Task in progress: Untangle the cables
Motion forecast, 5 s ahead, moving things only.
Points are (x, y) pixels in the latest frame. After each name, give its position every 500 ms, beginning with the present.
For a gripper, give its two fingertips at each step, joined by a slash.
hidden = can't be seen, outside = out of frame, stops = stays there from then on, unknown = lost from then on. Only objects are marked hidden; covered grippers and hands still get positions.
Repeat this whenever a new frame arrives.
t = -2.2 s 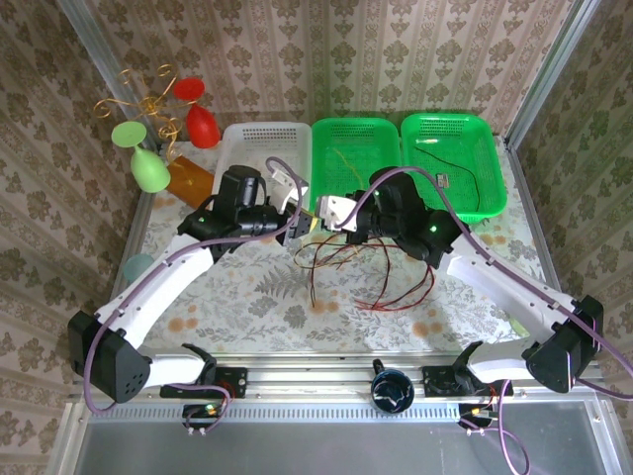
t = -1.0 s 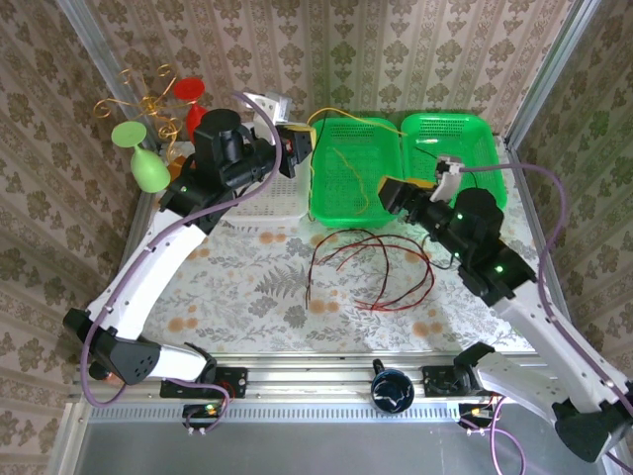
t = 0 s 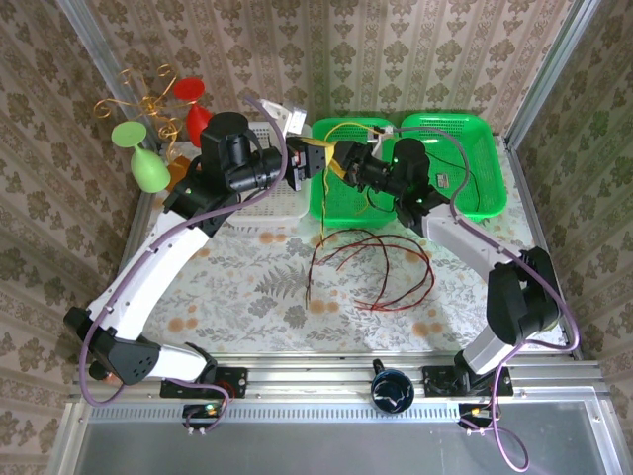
yellow cable: (339, 161) (345, 165) (346, 166) (346, 167) (336, 177) (303, 177) (262, 166) (228, 156) (257, 134) (302, 110) (341, 108)
black cable: (324, 192) (327, 197) (328, 198) (328, 199) (332, 209) (366, 200) (422, 181) (494, 195) (506, 196) (502, 194) (498, 196)
robot's left gripper: (332, 149)/(332, 149) (331, 152)/(331, 153) (331, 153)/(332, 153) (331, 154)/(332, 154) (320, 158)/(321, 159) (275, 160)/(275, 160) (214, 167)/(214, 167) (210, 166)/(210, 166) (261, 125)/(261, 125) (297, 63)/(297, 63) (329, 93)/(330, 93)
robot's right gripper: (325, 149)/(327, 158) (325, 153)/(325, 154) (324, 152)/(325, 159) (317, 153)/(317, 164) (320, 164)/(320, 164) (414, 153)/(414, 154) (504, 163)/(504, 163) (529, 176)/(530, 177) (521, 159)/(521, 159) stops

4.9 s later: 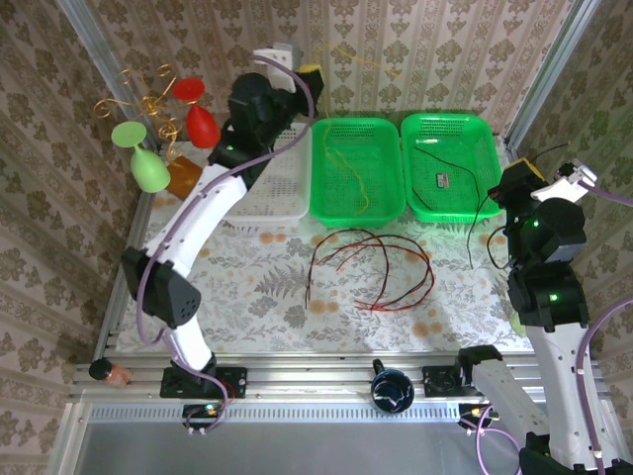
yellow cable: (338, 91) (350, 176) (350, 176) (344, 180) (340, 183) stops
black cable: (500, 193) (490, 208) (493, 193) (488, 137) (475, 120) (449, 159) (433, 179) stops
robot's left gripper: (319, 68)/(319, 68) (344, 183)/(344, 183) (338, 171)/(354, 175) (332, 175)/(357, 182) (324, 169)/(350, 176) (308, 187)/(334, 193) (304, 193)/(330, 198) (298, 196)/(325, 200) (287, 226)/(314, 232) (275, 260)/(302, 264) (267, 277)/(292, 278)
robot's right gripper: (522, 160)/(523, 161) (521, 163)/(522, 163) (518, 157)/(519, 157) (523, 98)/(524, 99) (509, 36)/(510, 37) (487, 74)/(488, 74) (452, 153)/(453, 153) (446, 147)/(471, 158) (422, 182)/(449, 192) (360, 253)/(381, 256) (320, 283)/(330, 285)

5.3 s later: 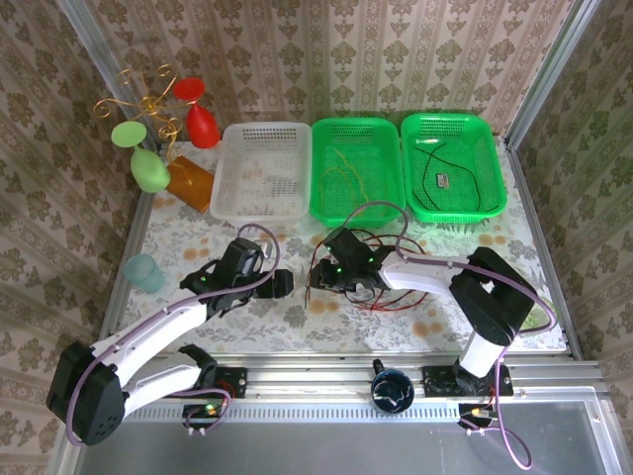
red cable: (349, 257) (349, 257) (349, 257) (349, 257) (349, 257) (349, 257) (349, 257) (353, 254) (358, 254) (363, 259) (365, 262)
black cable: (348, 258) (348, 258) (348, 258) (348, 258) (348, 258) (348, 258) (348, 258) (352, 255) (357, 254) (361, 257) (364, 259)
robot's left gripper: (265, 280)/(289, 280) (264, 282)/(289, 281) (265, 282)/(289, 282) (264, 282)/(288, 281) (264, 282)/(288, 281) (263, 282)/(288, 281) (264, 282)/(288, 281) (265, 281)/(288, 282) (280, 254)/(296, 275) (310, 247)/(315, 266) (332, 239)/(333, 256)
robot's right gripper: (313, 282)/(321, 284) (308, 289)/(316, 291) (305, 291)/(313, 292) (304, 291)/(311, 293) (305, 285)/(310, 286) (305, 287)/(313, 288) (308, 288)/(310, 288) (309, 287)/(310, 287) (331, 263)/(332, 262) (358, 254)/(359, 253) (361, 254)/(361, 254)

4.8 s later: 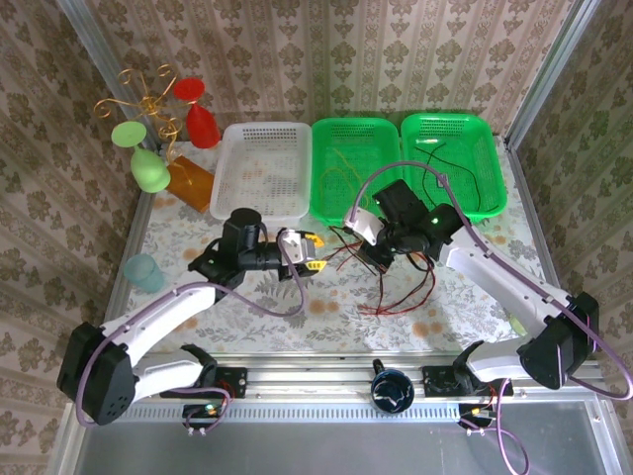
red cable: (366, 262) (364, 262) (360, 262) (359, 262) (351, 257) (343, 247) (345, 230) (344, 229) (350, 221) (344, 195) (306, 167)
black cable: (364, 259) (363, 259) (361, 260) (360, 260) (352, 253) (343, 239) (346, 220) (345, 220) (353, 215) (365, 194) (370, 173)
robot's left gripper: (323, 246)/(325, 262) (341, 238)/(342, 254) (345, 240)/(345, 251) (347, 244)/(347, 245) (345, 233)/(345, 234) (346, 193)/(346, 194) (351, 159)/(351, 159) (351, 158)/(351, 158) (348, 153)/(348, 154) (309, 120)/(310, 120) (244, 115)/(244, 116)
robot's right gripper: (360, 253)/(360, 253) (359, 252)/(359, 252) (353, 252)/(353, 251) (351, 245)/(352, 245) (358, 232)/(367, 214) (380, 199)/(399, 195) (369, 163)/(382, 170) (372, 120)/(383, 128) (379, 130)/(379, 130) (421, 137)/(422, 137) (469, 144)/(470, 144)

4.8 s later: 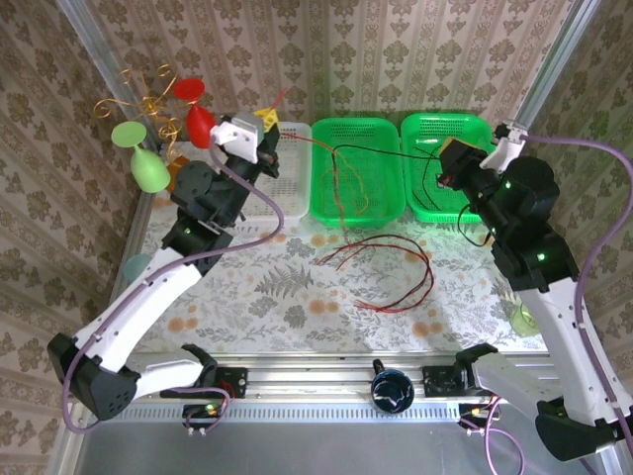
red cable: (322, 173) (281, 158) (279, 183) (265, 203) (251, 217) (207, 250) (220, 235) (243, 166) (243, 116) (261, 148) (278, 180)
black cable: (364, 174) (378, 170) (389, 190) (395, 210) (397, 227) (477, 268) (493, 268) (491, 251) (487, 244) (482, 241) (480, 239)
robot's left gripper: (272, 111)/(272, 112) (205, 122)/(205, 122) (160, 148)/(160, 148) (143, 164)/(143, 164) (136, 184)/(137, 184) (113, 209)/(114, 209) (178, 177)/(178, 177) (208, 99)/(208, 99) (196, 20)/(196, 20) (231, 60)/(231, 60) (274, 163)/(275, 163)
robot's right gripper: (450, 139)/(451, 140) (490, 150)/(491, 151) (520, 174)/(521, 174) (550, 189)/(552, 190) (561, 207)/(562, 208) (581, 221)/(582, 222) (554, 201)/(555, 202) (544, 149)/(545, 150) stops

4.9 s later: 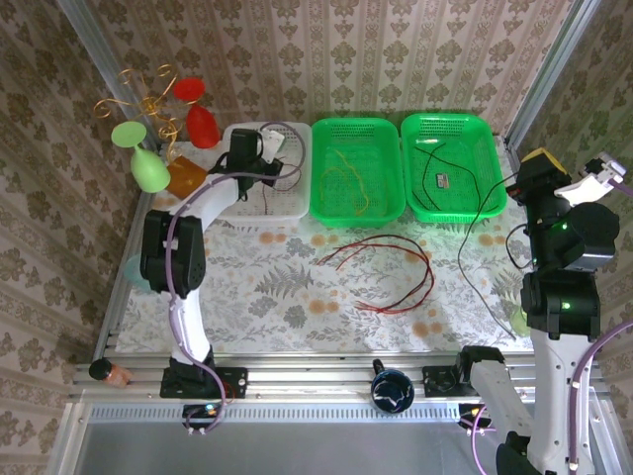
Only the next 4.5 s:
black cable: (480, 239) (483, 237) (481, 180) (480, 122) (473, 116) (463, 145) (452, 174) (447, 180) stops
robot's left gripper: (275, 162)/(275, 162) (267, 172)/(275, 175) (251, 143)/(279, 154) (257, 161)/(286, 174) (251, 181)/(281, 192) (251, 195)/(281, 205) (259, 201)/(288, 212) (258, 203)/(287, 215) (256, 211)/(284, 221) (258, 210)/(286, 219)
robot's right gripper: (540, 149)/(540, 150) (544, 148)/(545, 149) (562, 111)/(563, 112) outside outside (490, 27)/(492, 27) (454, 117)/(455, 117) (441, 161)/(441, 162) (440, 161)/(450, 168) (441, 151)/(461, 169)

